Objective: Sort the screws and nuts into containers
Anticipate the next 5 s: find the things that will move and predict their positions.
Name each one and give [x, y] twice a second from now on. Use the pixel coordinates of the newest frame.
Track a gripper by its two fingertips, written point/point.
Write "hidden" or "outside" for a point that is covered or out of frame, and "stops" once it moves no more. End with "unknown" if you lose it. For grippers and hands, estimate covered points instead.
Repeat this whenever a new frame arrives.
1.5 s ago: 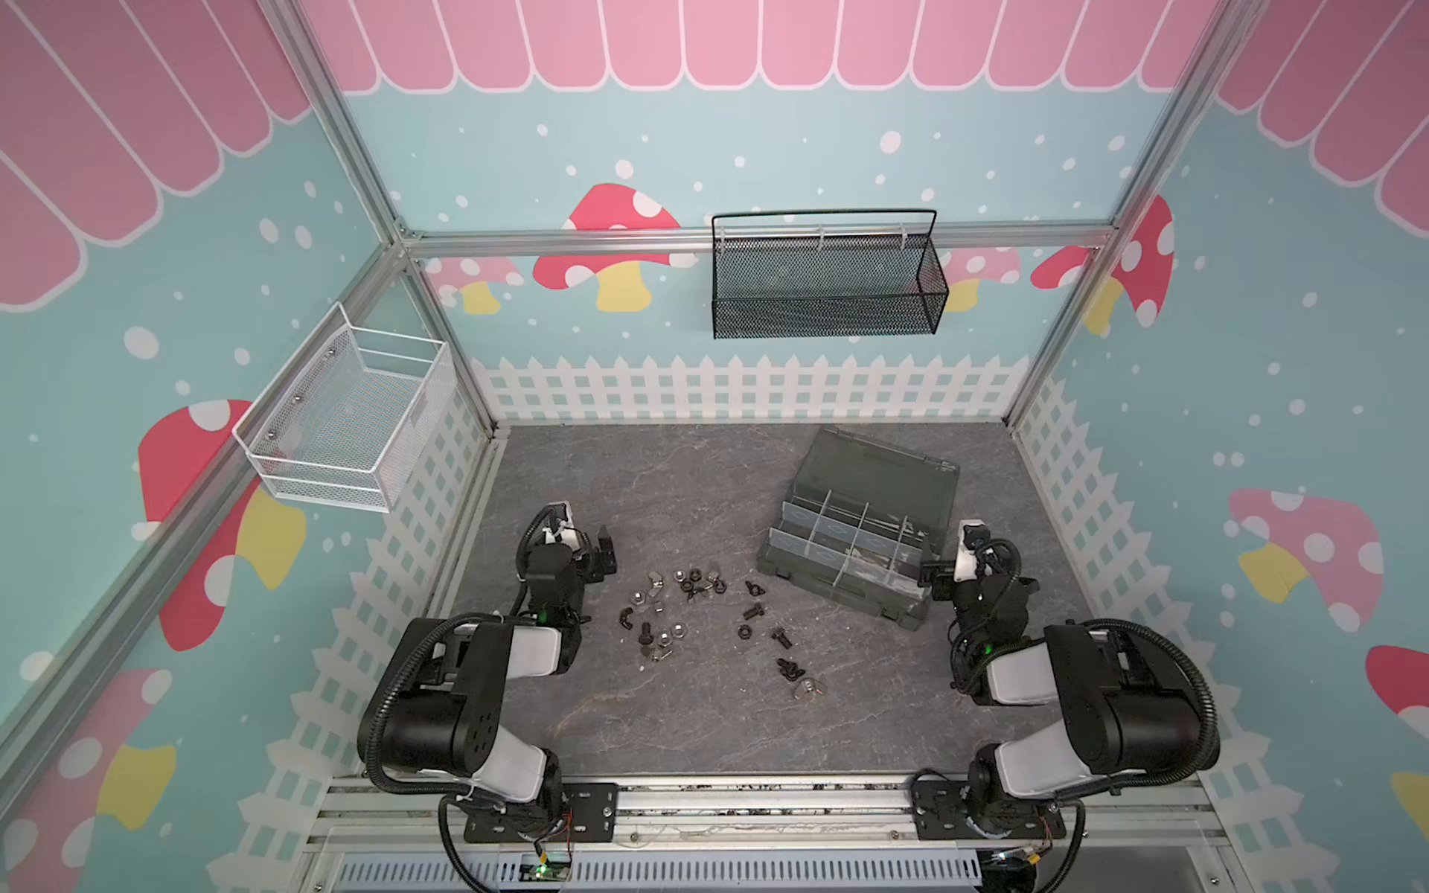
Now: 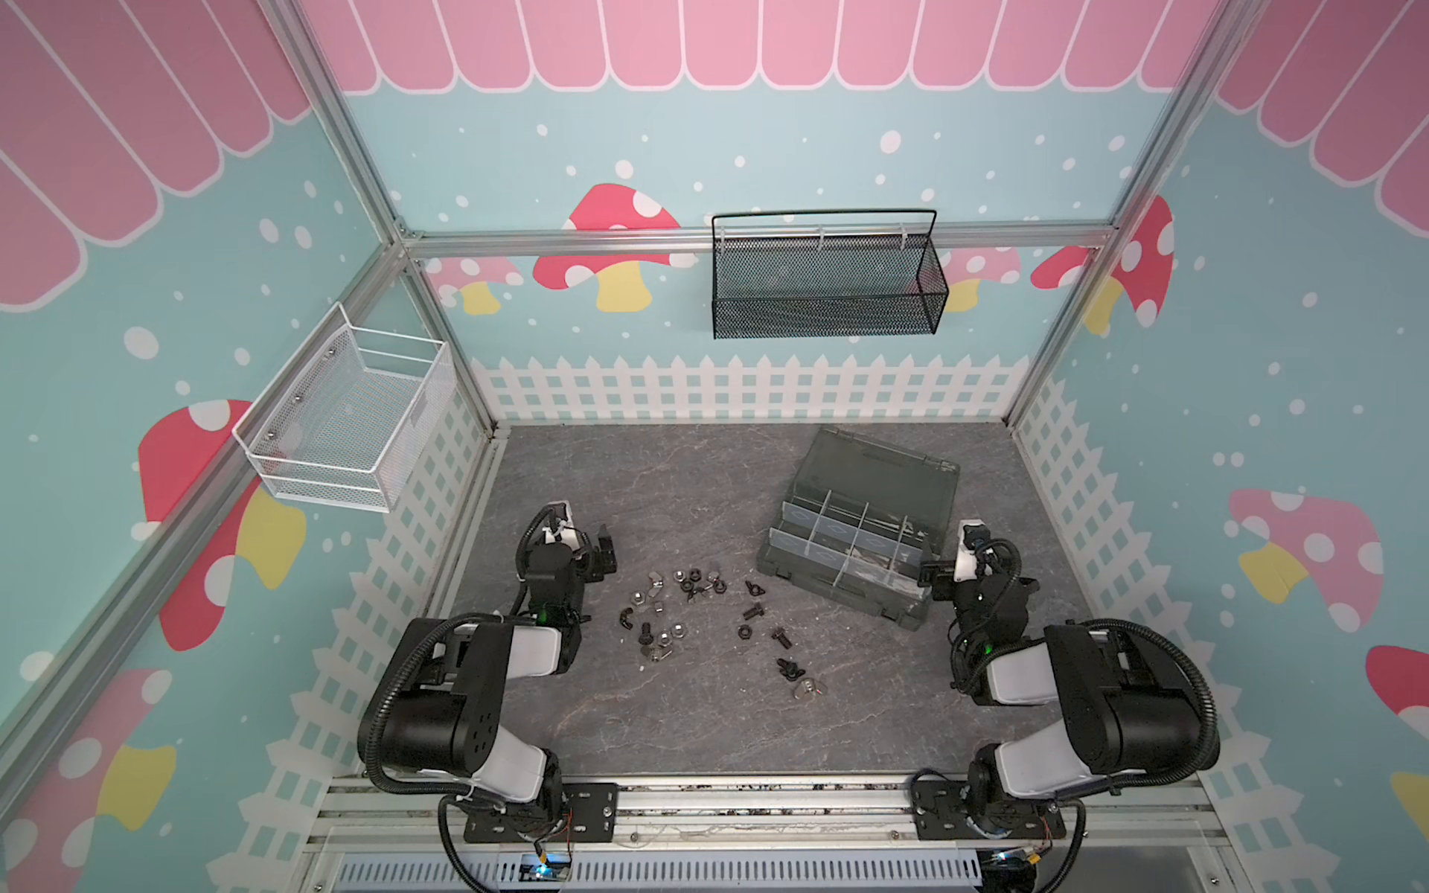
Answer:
robot's left gripper: [549, 534]/[604, 528] [539, 537]/[594, 528] [520, 520]/[579, 505] [568, 529]/[623, 514] stops
robot's right gripper: [926, 541]/[983, 540] [927, 540]/[983, 540] [957, 508]/[1017, 519] [907, 541]/[963, 549] [804, 594]/[855, 583] [768, 642]/[798, 628] [777, 647]/[791, 639] [778, 637]/[782, 635] [783, 612]/[787, 610] [822, 580]/[827, 578] [866, 580]/[871, 580]

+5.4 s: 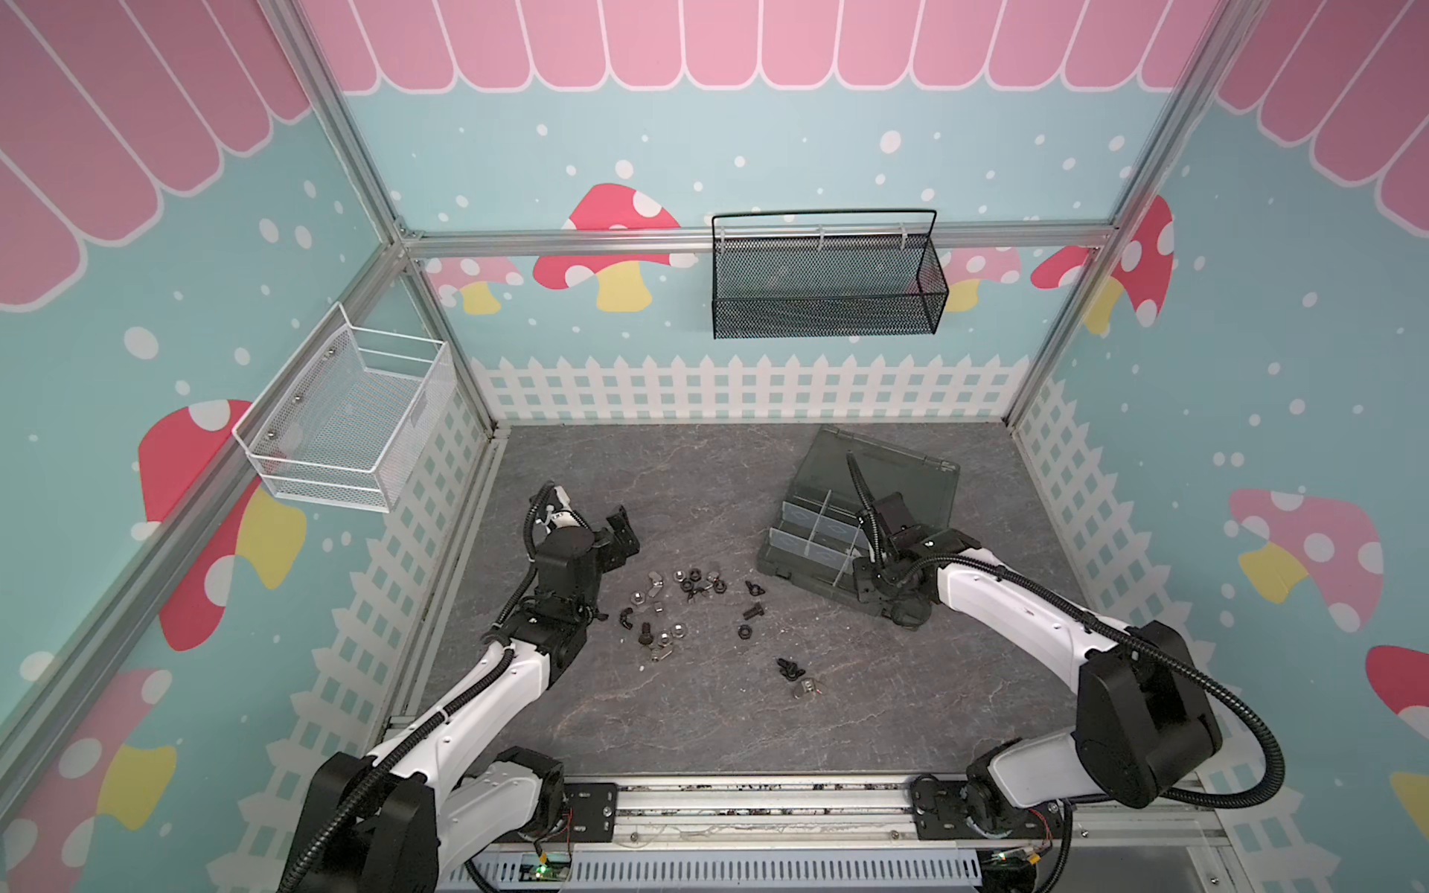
robot's right gripper: [871, 584]/[876, 584] [876, 593]/[880, 593] [869, 593]/[889, 592] [835, 571]/[856, 568] [761, 597]/[788, 587] [745, 602]/[775, 592] [753, 618]/[784, 605] [763, 620]/[770, 617] [768, 616]/[773, 614] [814, 585]/[819, 583] [860, 591]/[866, 591]

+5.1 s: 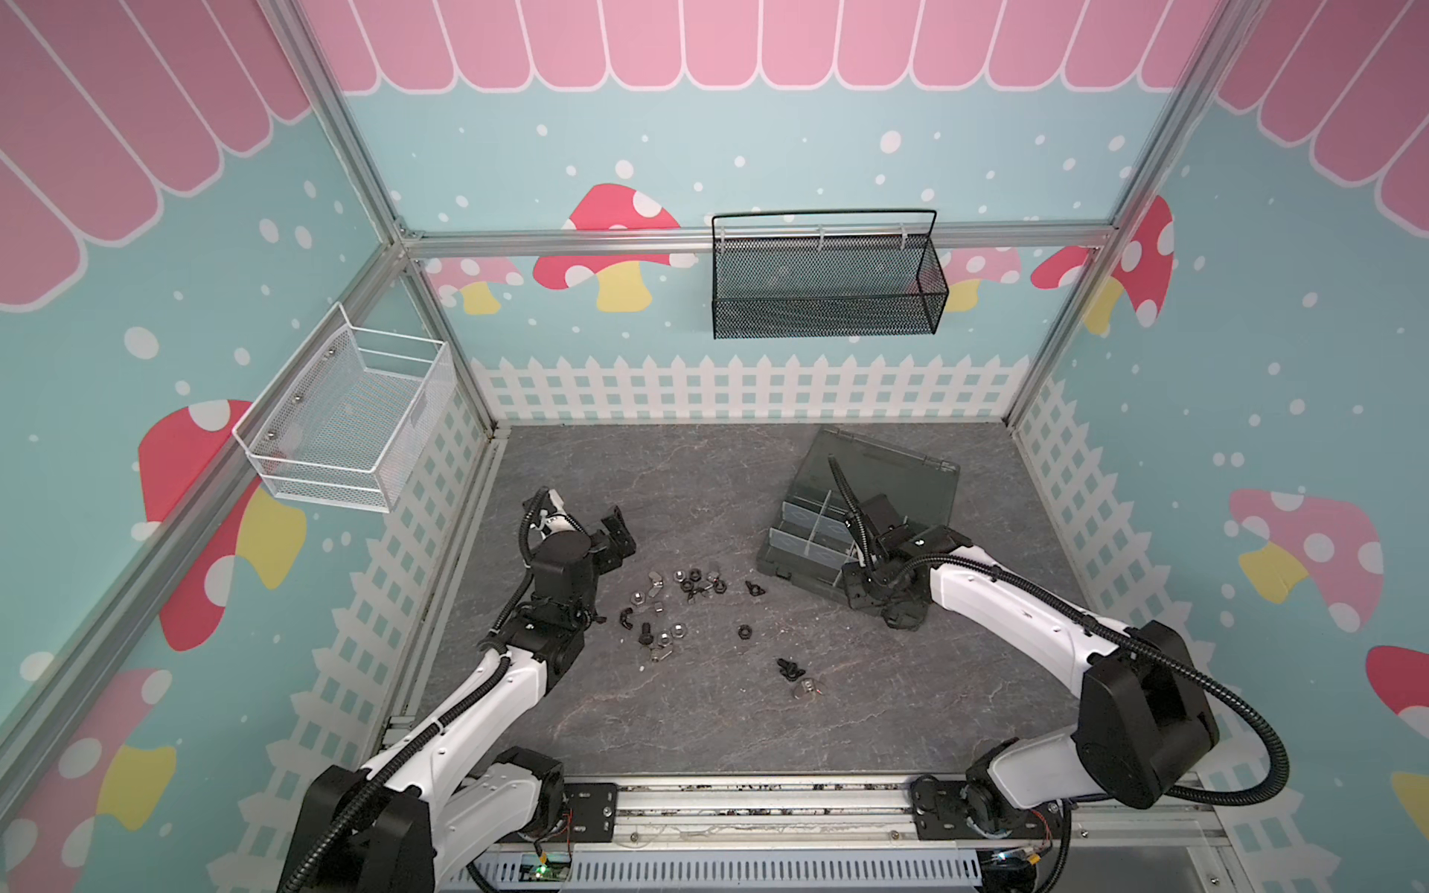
robot's right gripper: [861, 591]/[866, 590] [862, 596]/[867, 595] [861, 590]/[866, 589] [854, 589]/[870, 587] [845, 570]/[865, 567] [801, 628]/[820, 620] [788, 669]/[807, 658] [792, 677]/[809, 666] [796, 670]/[809, 661] [795, 654]/[803, 649] [798, 634]/[806, 629]

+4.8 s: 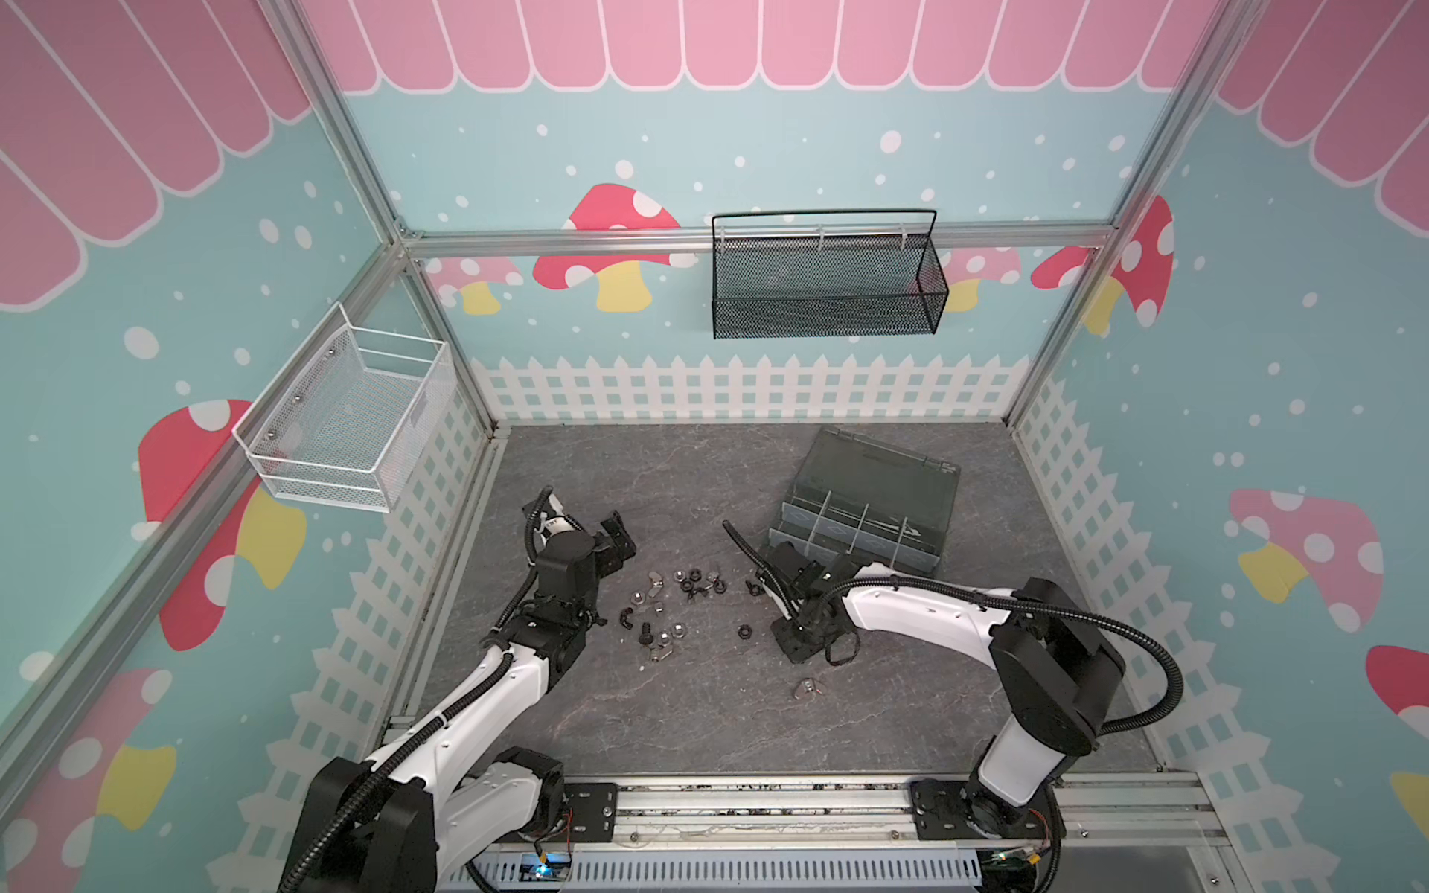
robot's left gripper: [566, 539]/[616, 514] [566, 539]/[616, 514] [566, 539]/[616, 514] [566, 539]/[616, 514] [567, 540]/[617, 515] [567, 540]/[617, 515] [567, 540]/[617, 514] [560, 543]/[610, 516] [512, 565]/[559, 526] [507, 577]/[551, 536] [508, 578]/[551, 536]
robot's right gripper: [794, 647]/[802, 642] [815, 604]/[824, 601] [868, 586]/[878, 585] [899, 602]/[908, 601] [906, 604]/[916, 604] [901, 597]/[924, 598] [847, 560]/[869, 557] [745, 565]/[765, 555] [657, 610]/[674, 593] [634, 640]/[652, 614] [639, 643]/[655, 620]

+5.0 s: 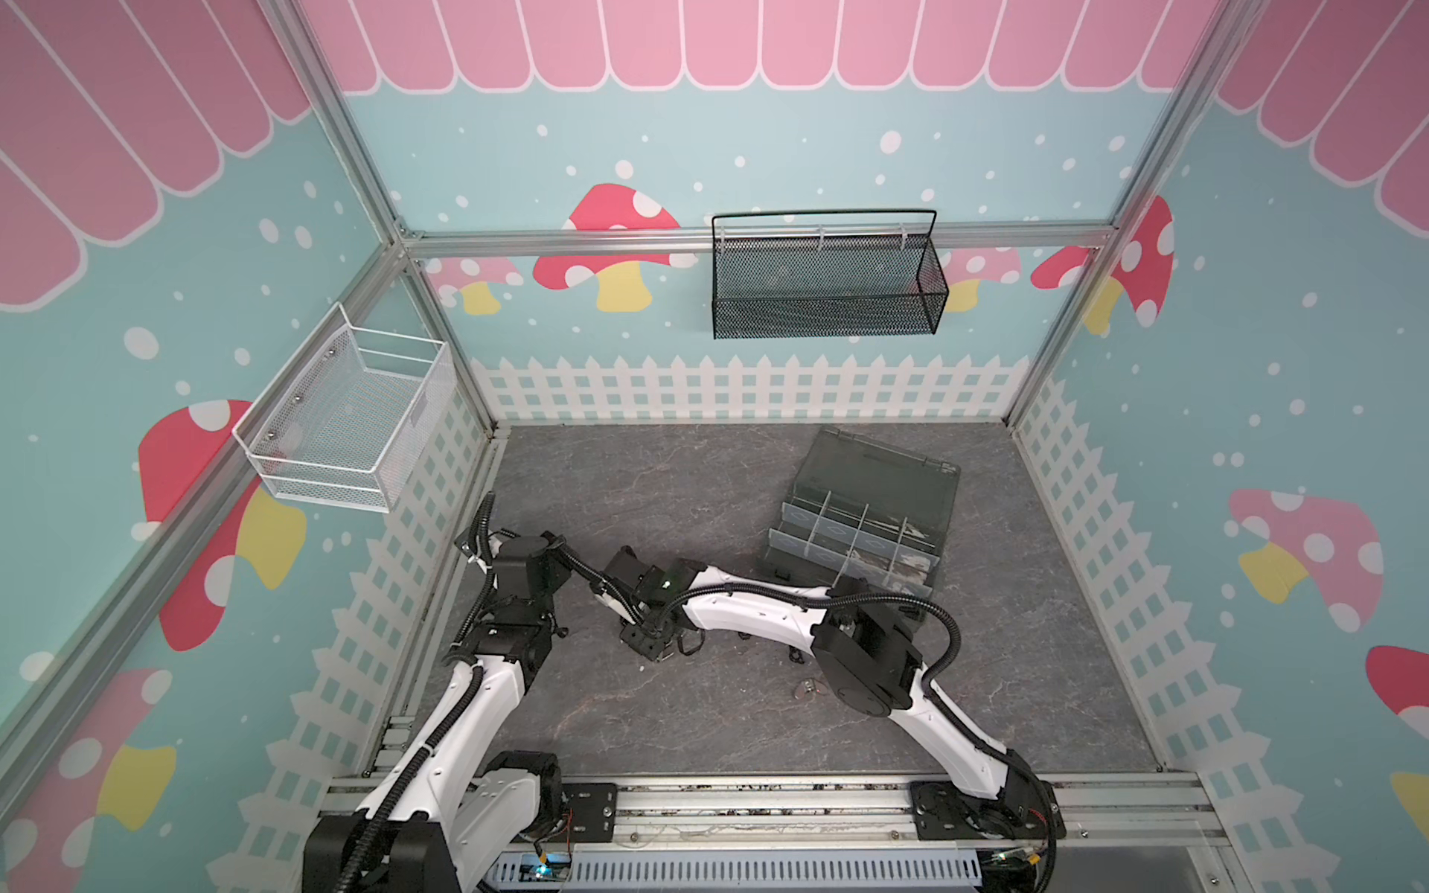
robot's left gripper: [508, 578]/[551, 536] [508, 579]/[551, 537] [503, 596]/[545, 552] [533, 609]/[563, 560] [595, 640]/[629, 594] [616, 623]/[636, 599] [614, 629]/[631, 611] stops
robot's right gripper: [639, 643]/[655, 620] [648, 631]/[654, 624] [652, 628]/[662, 615] [667, 577]/[683, 562] [749, 542]/[795, 523] [788, 534]/[844, 523] [797, 531]/[854, 523] [803, 530]/[860, 524] [814, 520]/[873, 517] stops

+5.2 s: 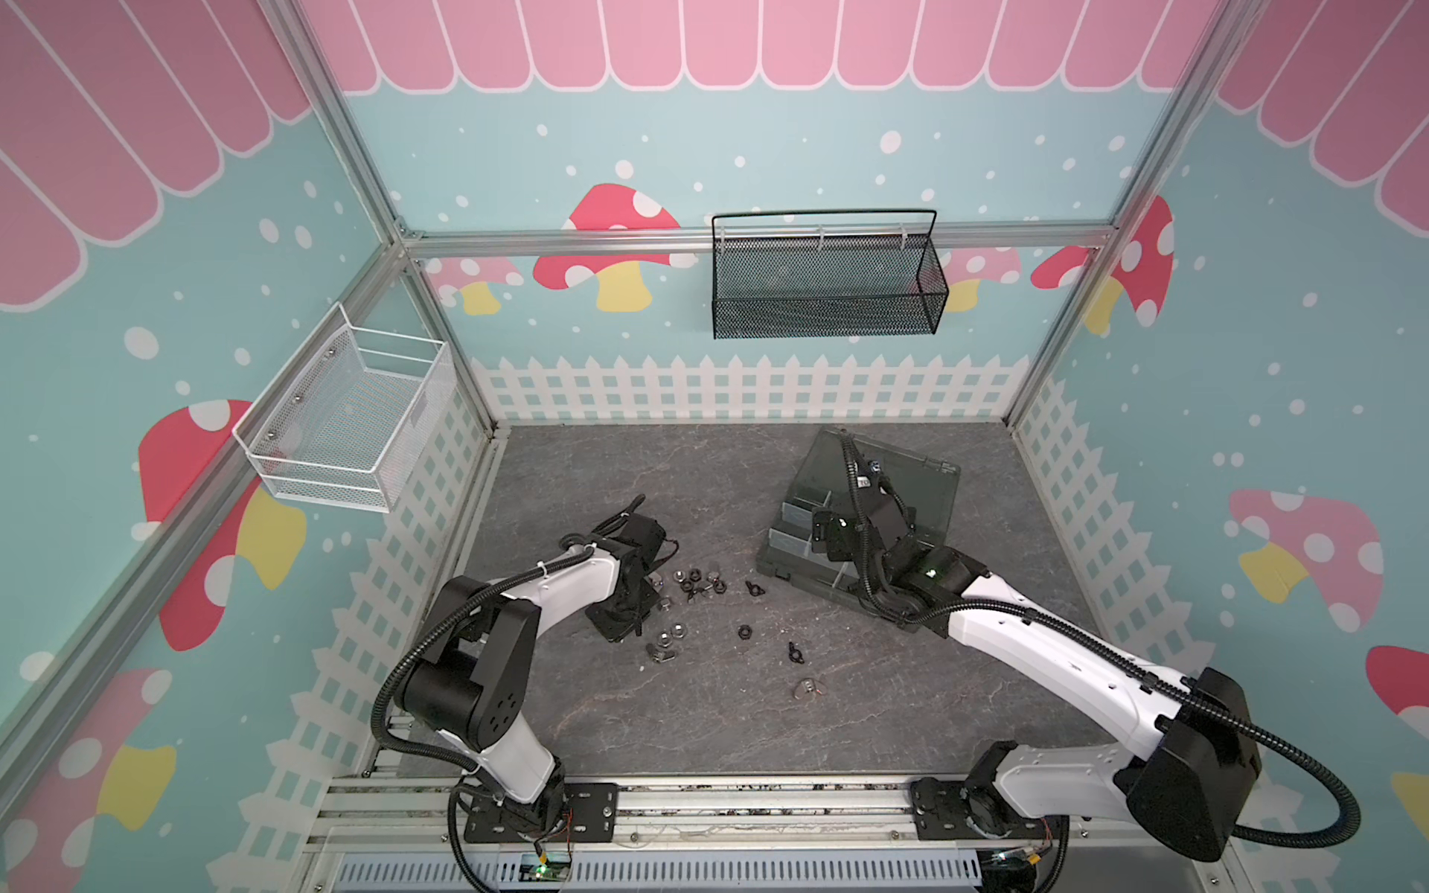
robot's left gripper: [627, 628]/[632, 623] [622, 629]/[626, 626] [665, 562]/[669, 560] [823, 548]/[827, 549] [872, 587]/[876, 589] [871, 592]/[874, 593] [863, 581]/[883, 590] [764, 560]/[818, 570] [648, 575]/[704, 558] [602, 599]/[652, 568] [596, 600]/[643, 567]
robot's right gripper: [822, 510]/[882, 509] [822, 509]/[882, 509] [848, 505]/[908, 512] [951, 526]/[1006, 554] [961, 533]/[1016, 563] [961, 533]/[1016, 563] [957, 534]/[1013, 562] [939, 536]/[994, 558] [861, 567]/[916, 573] [815, 632]/[870, 629] [790, 666]/[846, 655]

